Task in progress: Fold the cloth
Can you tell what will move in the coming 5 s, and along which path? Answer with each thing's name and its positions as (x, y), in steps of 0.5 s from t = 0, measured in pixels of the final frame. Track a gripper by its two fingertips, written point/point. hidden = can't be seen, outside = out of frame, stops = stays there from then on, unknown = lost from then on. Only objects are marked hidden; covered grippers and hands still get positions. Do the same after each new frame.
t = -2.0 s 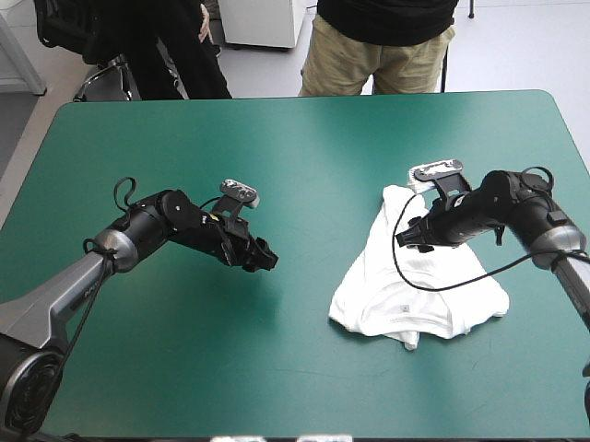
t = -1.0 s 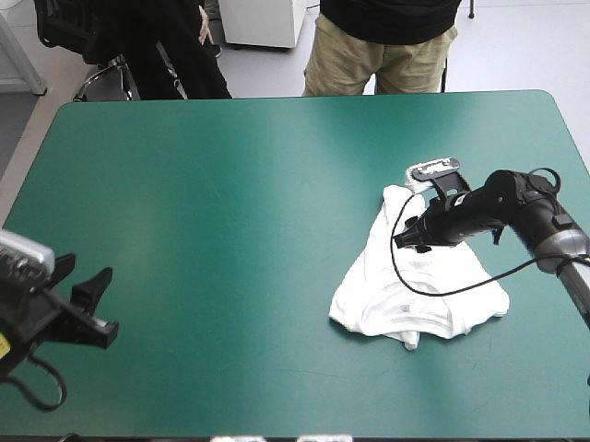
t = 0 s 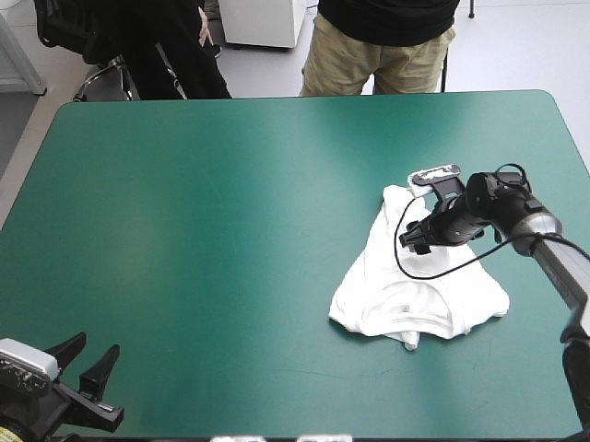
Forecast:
white T-shirt: (415, 276) (399, 275) (353, 280) (282, 297) (260, 309) (262, 309) (263, 309) (265, 309) (265, 309) (265, 309) (264, 302)
left gripper: (84, 333)/(118, 346) (84, 332)/(118, 345) (85, 330)/(119, 343) (85, 328)/(119, 341) (95, 322)/(129, 331) (119, 306)/(149, 310) (148, 289)/(166, 293) (176, 271)/(183, 275) (192, 262)/(193, 265) (192, 262)/(193, 265) (190, 254)/(191, 257)
right gripper: (410, 227)/(421, 253) (394, 236)/(400, 249) (347, 251)/(350, 255) (273, 275)/(277, 279) (278, 262)/(291, 275) (324, 226)/(348, 252) (341, 239)/(366, 266) (358, 252)/(383, 280) (347, 270)/(369, 296) (320, 287)/(335, 307) (328, 295)/(332, 300)

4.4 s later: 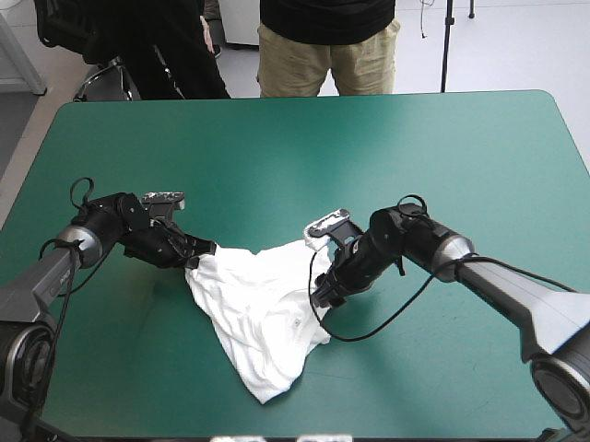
white T-shirt: (265, 309) (265, 309) (259, 281) (246, 215) (234, 147) (245, 177) (268, 264) (283, 242) stops
left gripper: (192, 262)/(193, 265) (192, 262)/(193, 265) (184, 230)/(185, 234) (166, 161)/(169, 166) (137, 82)/(140, 87) (111, 89)/(115, 95) (185, 217)/(185, 221) (243, 194)/(242, 199) (228, 195)/(221, 215) (191, 216)/(185, 244) (176, 235)/(174, 260)
right gripper: (318, 280)/(336, 305) (326, 308)/(330, 313) (333, 256)/(336, 261) (345, 187)/(348, 192) (373, 130)/(376, 136) (416, 139)/(417, 145) (382, 240)/(385, 246) (397, 189)/(400, 193) (416, 175)/(425, 196) (427, 175)/(439, 206) (424, 184)/(436, 218)

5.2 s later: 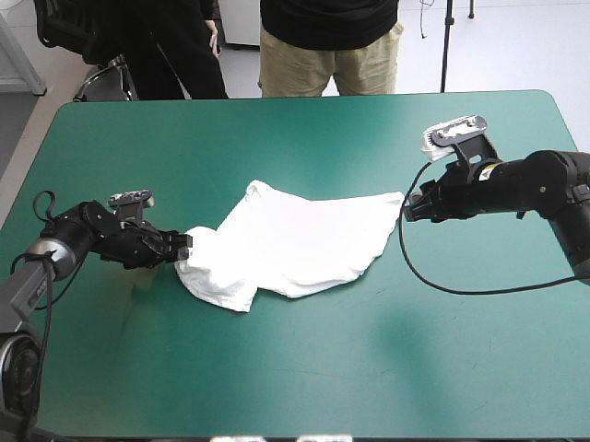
white T-shirt: (286, 244) (286, 244) (286, 244) (286, 243) (286, 241) (286, 240) (285, 220) (283, 201) (293, 300) (292, 266) (295, 258)
left gripper: (183, 236)/(181, 259) (183, 245)/(183, 250) (183, 246)/(183, 250) (181, 241)/(181, 245) (178, 234)/(178, 239) (175, 228)/(175, 232) outside outside outside (150, 132)/(151, 137) (178, 145)/(178, 153)
right gripper: (423, 186)/(435, 220) (423, 183)/(435, 217) (414, 185)/(424, 213) (408, 185)/(416, 205) (404, 184)/(409, 197) (399, 183)/(402, 188) outside outside outside (436, 144)/(439, 149) (413, 142)/(417, 152)

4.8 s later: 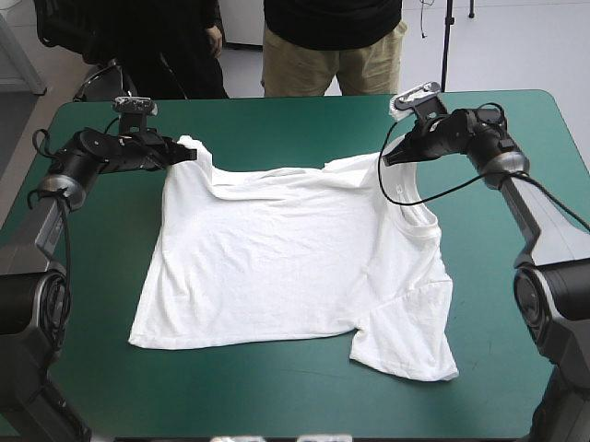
white T-shirt: (295, 258) (296, 257) (297, 257) (297, 257) (297, 257) (298, 256) (313, 248) (410, 252) (437, 252) stops
left gripper: (183, 151)/(183, 155) (171, 136)/(170, 152) (159, 120)/(157, 148) (128, 157)/(127, 193) (131, 214)/(129, 250) (135, 223)/(132, 259) stops
right gripper: (402, 150)/(405, 155) (429, 131)/(436, 147) (456, 111)/(467, 139) (447, 174)/(459, 204) (425, 250)/(437, 278) (426, 273)/(433, 291) (458, 270)/(460, 275) outside outside (571, 159)/(570, 190) (438, 235)/(455, 265)

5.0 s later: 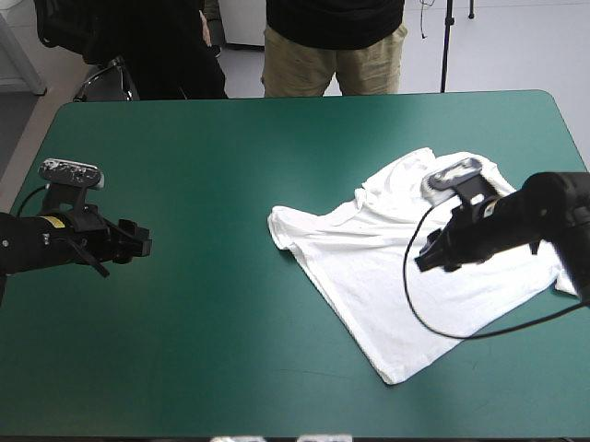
white T-shirt: (438, 251) (438, 251) (438, 251) (438, 251) (438, 251) (438, 251) (438, 251) (433, 244) (406, 189) (352, 129) (321, 169)
left gripper: (133, 223)/(127, 260) (133, 223)/(127, 260) (135, 222)/(130, 258) (184, 213)/(175, 245) (232, 204)/(220, 232) (278, 196)/(263, 219) (284, 209)/(274, 223) (274, 208)/(271, 211) (235, 93)/(233, 99) outside (147, 7)/(149, 13)
right gripper: (431, 239)/(449, 269) (380, 353)/(406, 379) (373, 368)/(396, 389) (378, 371)/(394, 387) (382, 375)/(393, 384) (387, 378)/(391, 382) (387, 378)/(391, 382) (380, 342)/(383, 347) (429, 182)/(433, 188) outside (507, 5)/(512, 11)

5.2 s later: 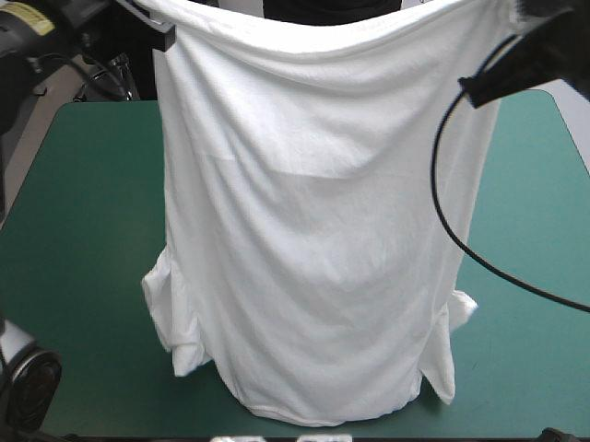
white T-shirt: (316, 208) (323, 96) (291, 51) (302, 133) (297, 171) (302, 213) (303, 230) (304, 245) (303, 251) stops
left gripper: (147, 7)/(149, 13) outside outside (200, 153)/(199, 158) (187, 229)/(186, 233) (166, 296)/(166, 302) (168, 324)/(168, 330) (173, 331)/(173, 339) (188, 267)/(186, 285) (204, 214)/(201, 236) (219, 209)/(218, 215)
right gripper: (507, 5)/(512, 11) outside (424, 18)/(426, 23) (413, 140)/(416, 144) (418, 229)/(421, 234) (433, 308)/(436, 312) (433, 329)/(436, 334) (434, 334)/(438, 343) (438, 286)/(447, 309) (440, 247)/(453, 280) (435, 243)/(449, 277)

